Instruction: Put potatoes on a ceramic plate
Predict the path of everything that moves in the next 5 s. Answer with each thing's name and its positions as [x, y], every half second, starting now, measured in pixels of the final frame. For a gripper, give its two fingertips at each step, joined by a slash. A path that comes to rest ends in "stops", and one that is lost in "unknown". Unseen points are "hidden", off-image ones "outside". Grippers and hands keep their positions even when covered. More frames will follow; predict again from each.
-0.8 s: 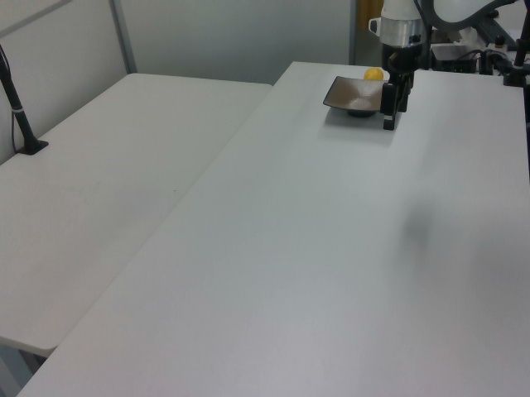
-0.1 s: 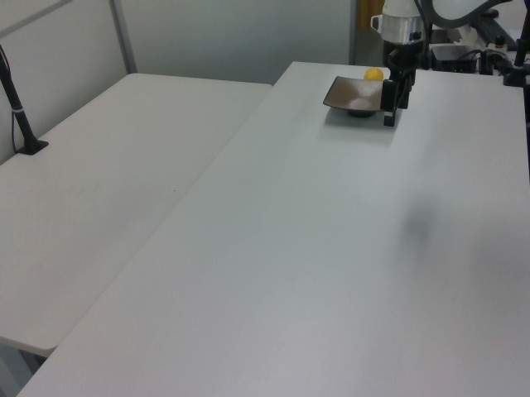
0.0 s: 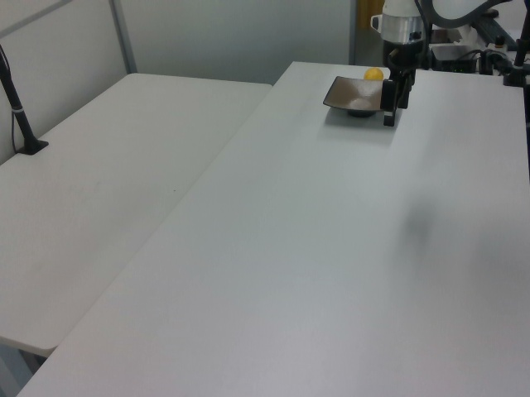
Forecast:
gripper: [402, 110]/[390, 126] [399, 99]/[384, 114] [396, 74]/[372, 83] [399, 51]/[370, 52] [418, 36]/[389, 33] [403, 53]/[377, 47] [395, 63]/[371, 56] [391, 74]/[367, 66] [392, 78]/[369, 70] [387, 84]/[365, 77] [383, 83]/[367, 78]

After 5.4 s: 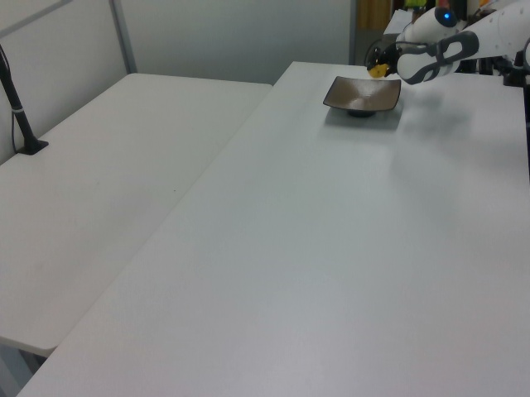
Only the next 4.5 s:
yellow potato: [378, 69] [383, 55] [378, 64] [369, 85] [364, 97] stops
gripper: [386, 75]/[370, 69] [391, 58]/[375, 52] [388, 66]/[371, 62] [385, 80]/[360, 78] [398, 79]/[370, 81] [413, 82]/[391, 95] [423, 99]/[405, 117] [410, 96]/[395, 112] [402, 102]/[389, 118] [401, 105]/[389, 121]

